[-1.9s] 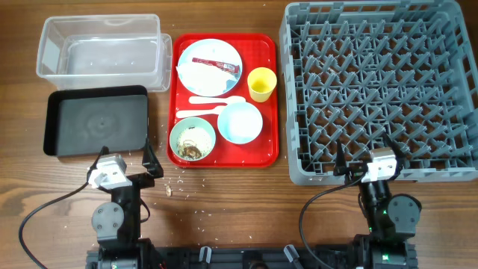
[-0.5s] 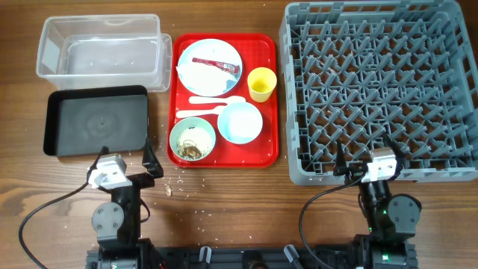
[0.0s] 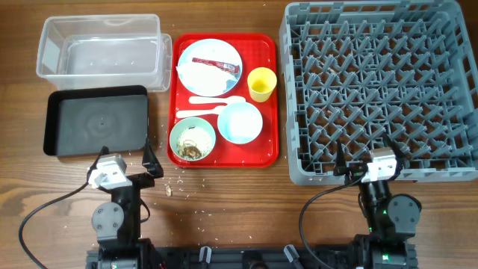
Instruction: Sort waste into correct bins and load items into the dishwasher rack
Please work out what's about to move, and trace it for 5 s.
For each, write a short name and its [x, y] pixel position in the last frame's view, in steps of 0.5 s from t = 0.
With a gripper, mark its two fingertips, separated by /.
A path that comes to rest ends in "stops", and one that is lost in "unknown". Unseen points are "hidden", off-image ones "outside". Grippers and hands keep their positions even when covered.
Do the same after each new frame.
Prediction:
red wrapper: [215, 65] [215, 65] [215, 65] [215, 65] [215, 65] [215, 65] [215, 65] [171, 54] [135, 46] stops
crumpled white napkin: [205, 78] [205, 78] [205, 78] [205, 78] [205, 78] [205, 78] [207, 78] [156, 70] [114, 63] [110, 62] [110, 62]
robot's left gripper: [108, 147]/[147, 140] [108, 147]/[147, 140] [108, 147]/[147, 140] [108, 147]/[148, 140] [117, 119]/[156, 118] [169, 28]/[201, 23] [195, 73]/[221, 60] [174, 32]/[175, 32] [102, 48]/[124, 27] [233, 51]/[259, 64] [246, 71]/[262, 79]
robot's right gripper: [339, 141]/[383, 134] [339, 141]/[383, 134] [339, 141]/[383, 134] [339, 140]/[383, 134] [341, 110]/[390, 94] [330, 60]/[368, 47] [328, 64]/[364, 56] [328, 64]/[364, 56] [328, 64]/[364, 56] [328, 63]/[364, 55] [327, 68]/[363, 61]

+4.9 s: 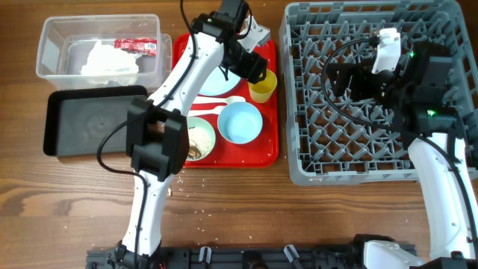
yellow cup: [261, 85] [262, 75] [269, 57] [279, 52] [298, 94] [318, 136] stops
robot's left gripper: [245, 66]/[265, 77] [256, 72]/[256, 72] [255, 40]/[255, 40] [275, 51]/[275, 50] [217, 30]/[223, 25] [186, 37]/[206, 34] [184, 40]/[204, 36] [184, 40]/[205, 36] [176, 47]/[197, 43] [209, 115]/[225, 113] [202, 116]/[219, 115]
robot's right gripper: [327, 67]/[363, 60] [325, 64]/[358, 58] [271, 60]/[282, 35] [265, 57]/[272, 41] [309, 56]/[322, 59] [310, 128]/[334, 132] [306, 123]/[328, 128] [298, 105]/[332, 111] [249, 95]/[278, 89] [259, 91]/[289, 86] [259, 93]/[291, 87]

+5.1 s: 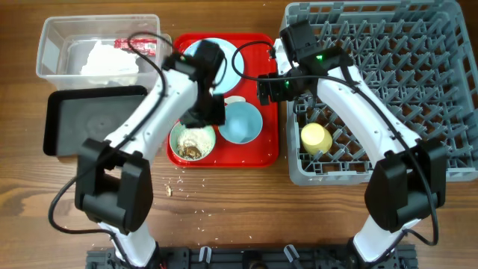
light blue bowl: [240, 123] [238, 128] [238, 131] [238, 131] [257, 98] [287, 49] hidden [312, 31] hidden hidden [305, 51]
green bowl: [193, 139] [193, 139] [193, 139] [193, 139] [193, 139] [193, 139] [193, 139] [193, 139] [194, 137] [196, 131] [199, 126]
rice and food scraps: [193, 143] [193, 143] [193, 143] [193, 143] [193, 143] [193, 143] [193, 143] [193, 143] [194, 141] [197, 136] [199, 130]
robot's left gripper: [203, 124]/[220, 123] [210, 142]/[223, 142] [203, 123]/[218, 122] [173, 102]/[191, 96] [170, 91]/[195, 82] [169, 76]/[197, 66] [169, 75]/[197, 66] [169, 75]/[197, 66] [170, 82]/[198, 76] [210, 133]/[233, 135] [221, 129]/[221, 129]
robot's right gripper: [259, 93]/[291, 87] [270, 87]/[305, 83] [260, 87]/[292, 83] [252, 117]/[264, 113] [259, 115]/[260, 115] outside [349, 12]/[349, 12] [315, 33]/[337, 21] [273, 31]/[313, 19] [306, 30]/[346, 26] [305, 33]/[346, 29]

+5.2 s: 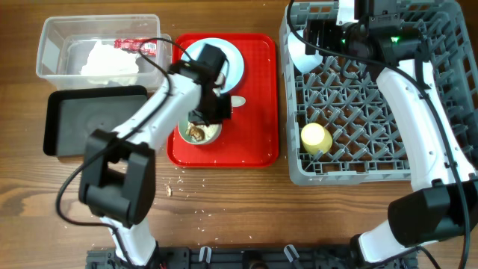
green bowl: [199, 124] [147, 104] [112, 90] [103, 81] [113, 80] [162, 92] [198, 110] [208, 123] [212, 127] [261, 80] [356, 52]
rice and food scraps: [200, 129] [143, 108] [111, 106] [110, 117] [110, 125] stops
robot's left gripper: [222, 122]/[222, 122] [151, 91]/[151, 91] [105, 84]/[105, 84] [92, 74]/[92, 74] [76, 69]/[76, 69] [124, 77]/[124, 77] [230, 118]/[234, 118] [158, 85]/[181, 75] [130, 85]/[152, 69] [126, 86]/[155, 64] [126, 85]/[155, 63]
robot's right gripper: [305, 32]/[346, 29] [305, 31]/[346, 27] [305, 31]/[346, 27] [305, 34]/[346, 30] [305, 34]/[346, 31] [305, 37]/[346, 33] [302, 38]/[342, 34] [258, 58]/[290, 50] [231, 125]/[245, 113] [268, 80]/[268, 80] [378, 62]/[379, 62]

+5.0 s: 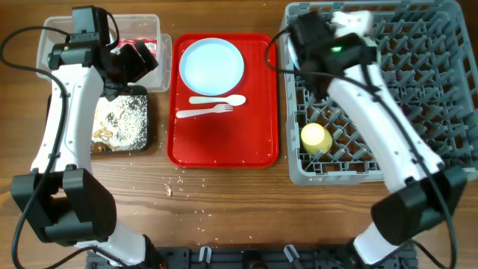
green bowl: [362, 51] [342, 67] [339, 73] [329, 79] [313, 96] hidden [311, 102] stops
light blue plate: [211, 66] [211, 66] [211, 66] [211, 66] [211, 66] [211, 66] [211, 70] [211, 78] [269, 24] [330, 23] [351, 48]
white plastic spoon: [217, 100] [217, 100] [217, 100] [217, 100] [217, 100] [217, 100] [219, 110] [224, 134] [225, 142] stops
white plastic fork: [205, 112] [205, 112] [205, 112] [205, 112] [205, 112] [205, 112] [204, 119] [204, 137] [203, 140] stops
robot's right gripper: [373, 60]/[373, 60] [344, 62]/[344, 62] [348, 65]/[348, 65] [328, 73]/[332, 70] [298, 84]/[320, 69] [220, 54]/[244, 51] [245, 69]/[250, 70] [245, 74]/[245, 74] [275, 16]/[275, 16] outside [358, 14]/outside

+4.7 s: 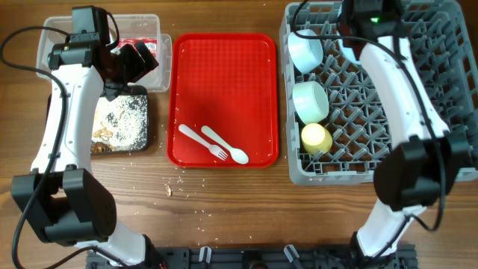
light blue plate: [354, 36] [349, 57] [352, 49] [352, 49] [352, 49] [354, 49] [363, 49] [375, 47] [384, 51] [381, 53] [374, 44]
white plastic spoon: [225, 145] [225, 145] [225, 145] [228, 140] [235, 122] [286, 106] [349, 117] stops
robot's right gripper: outside [333, 22]/[373, 4] [217, 108]/[237, 85] [227, 150]/[238, 130] [239, 119]/[239, 118] [322, 66]/[324, 66] [348, 117]/[354, 118] [325, 53]/[348, 52] [406, 63]/[424, 75] [411, 71]/[414, 73] [412, 61]/[412, 62]

